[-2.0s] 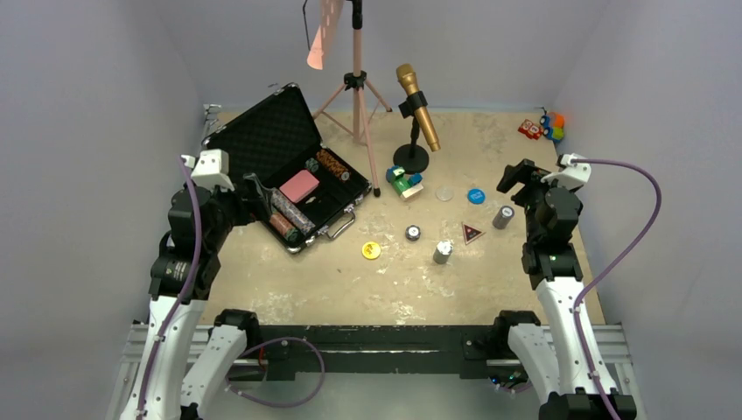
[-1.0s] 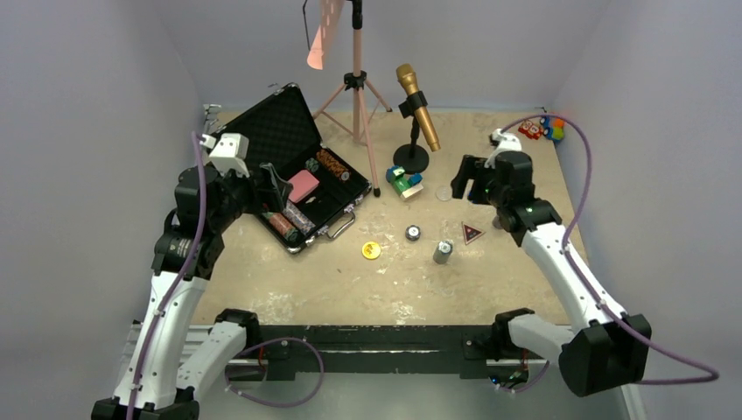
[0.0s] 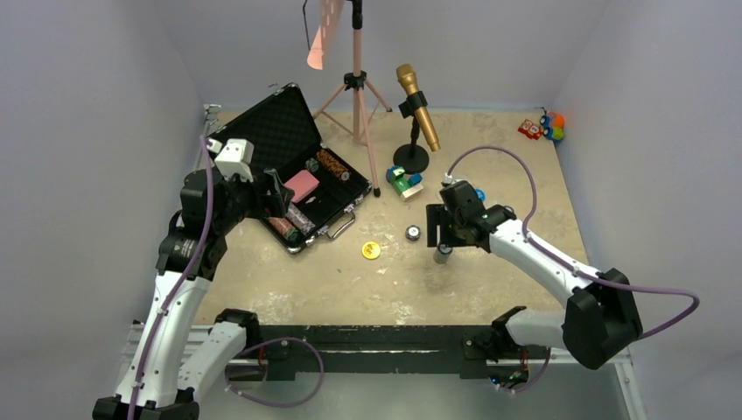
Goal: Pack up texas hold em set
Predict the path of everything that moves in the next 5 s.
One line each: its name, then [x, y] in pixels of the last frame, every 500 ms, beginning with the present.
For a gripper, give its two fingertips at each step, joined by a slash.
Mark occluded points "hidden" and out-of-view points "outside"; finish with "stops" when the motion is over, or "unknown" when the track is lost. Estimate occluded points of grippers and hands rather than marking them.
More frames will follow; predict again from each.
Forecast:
green poker chip stack: [443, 252] [443, 252] [441, 246] [436, 232] [431, 217] [399, 198] [364, 185] [353, 177] stops
robot's right gripper: [430, 241]/[456, 240] [430, 247]/[454, 247] [435, 250]/[451, 249] [439, 250]/[452, 250] [432, 218]/[445, 218] [394, 195]/[405, 195] [362, 184]/[374, 184] [351, 172]/[363, 173] [355, 178]/[367, 179] [353, 178]/[364, 179] [354, 169]/[377, 172]

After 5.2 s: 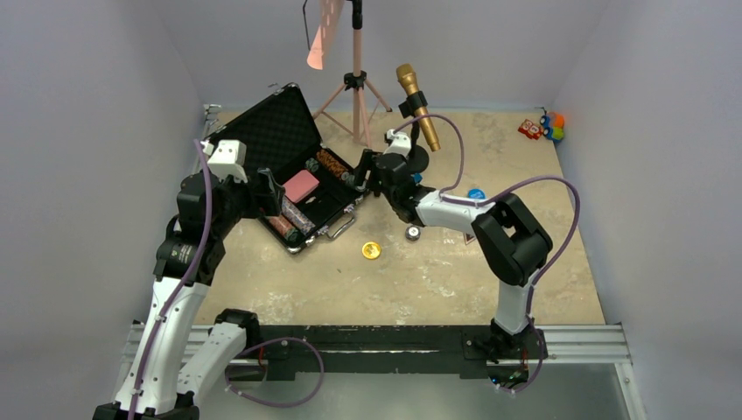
robot's right gripper: [356, 170]/[378, 172] [353, 177]/[368, 180] [350, 182]/[363, 185] [348, 182]/[362, 184] [345, 177]/[360, 180] [347, 169]/[370, 173] [401, 164]/[428, 167] [496, 187]/[522, 202] [494, 204]/[517, 219] [498, 208]/[516, 220] [499, 210]/[515, 220]

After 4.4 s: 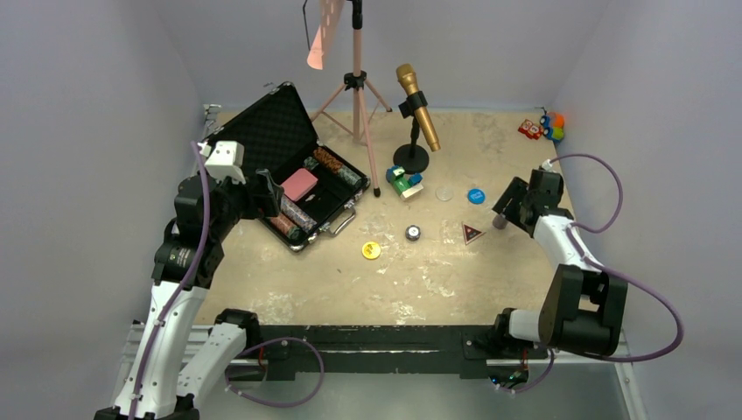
purple poker chip stack: [503, 217] [503, 218] [503, 220] [480, 218] [423, 206] [366, 193] [349, 189] stops
robot's right gripper: [497, 208]/[516, 220] [499, 210]/[516, 220] [502, 211]/[513, 218] [496, 209]/[507, 216] [432, 195]/[442, 199] [366, 191]/[376, 192] [343, 177]/[354, 178] [341, 180]/[352, 181] [338, 180]/[353, 180] [339, 168]/[360, 168] [333, 173]/[354, 173]

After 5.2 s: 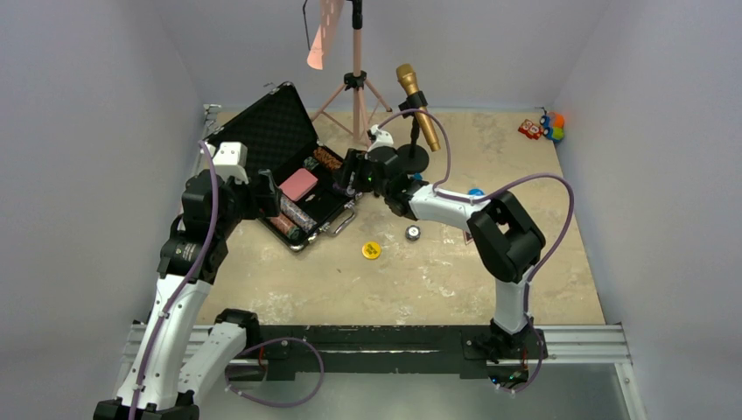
purple poker chip stack: [344, 188] [343, 188] [343, 188] [339, 185] [334, 181] [329, 177] [324, 174] [320, 171] stops
robot's right gripper: [334, 175]/[353, 176] [344, 188]/[363, 191] [343, 187]/[358, 190] [336, 190]/[349, 192] [331, 185]/[346, 187] [328, 184]/[345, 186] [317, 178]/[334, 181] [313, 175]/[330, 178] [316, 170]/[337, 173] [338, 161]/[361, 160] [397, 190]/[424, 188]

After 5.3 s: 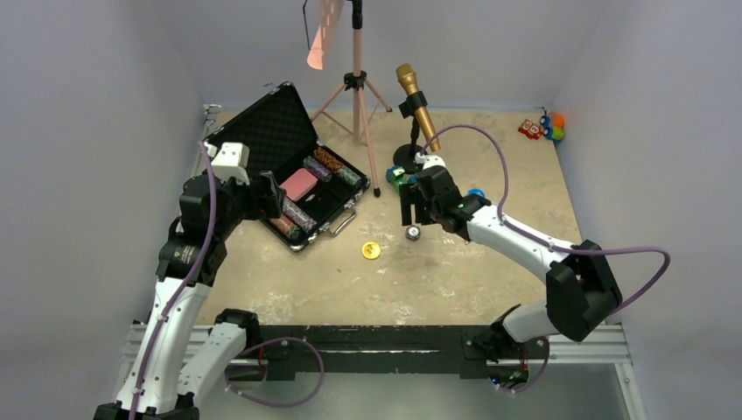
robot's left gripper: [248, 187]/[284, 190] [249, 187]/[284, 190] [249, 187]/[284, 190] [249, 187]/[284, 190] [249, 187]/[285, 190] [250, 187]/[285, 190] [258, 190]/[292, 193] [278, 196]/[307, 196] [315, 217]/[337, 213] [348, 228]/[361, 222] [363, 240]/[373, 233]
robot's right gripper: [404, 215]/[431, 211] [402, 236]/[427, 230] [402, 238]/[423, 232] [406, 237]/[424, 233] [407, 237]/[421, 233] [407, 236]/[419, 233] [406, 235]/[418, 232] [403, 228]/[415, 223] [380, 242]/[389, 233] [371, 246]/[378, 235] [369, 243]/[376, 232]

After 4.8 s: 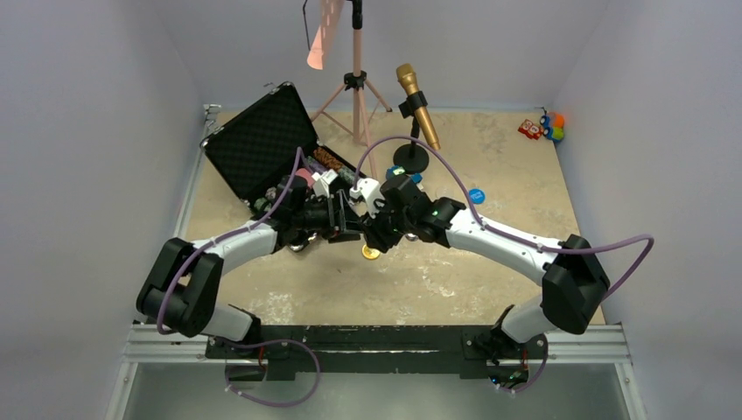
single purple poker chip: hidden hidden hidden [350, 207] [339, 217] [341, 221] [341, 223] [344, 195] [333, 176] hidden hidden
robot's left gripper: [361, 236]/[371, 229] [367, 238]/[372, 234] [370, 237]/[372, 236] [349, 210]/[351, 210] [336, 217]/[338, 219] [342, 222]/[343, 225] [341, 224]/[342, 226] [315, 195]/[334, 215] [239, 189]/[276, 189] [225, 196]/[264, 194] [226, 196]/[265, 195]
robot's right gripper: [369, 243]/[376, 232] [369, 243]/[376, 232] [368, 244]/[376, 231] [359, 233]/[375, 208] [351, 211]/[357, 192] [345, 224]/[345, 213] [345, 223]/[345, 223] [348, 198]/[348, 197] [340, 171]/[341, 170] [328, 186]/[328, 185] [330, 189]/[330, 189]

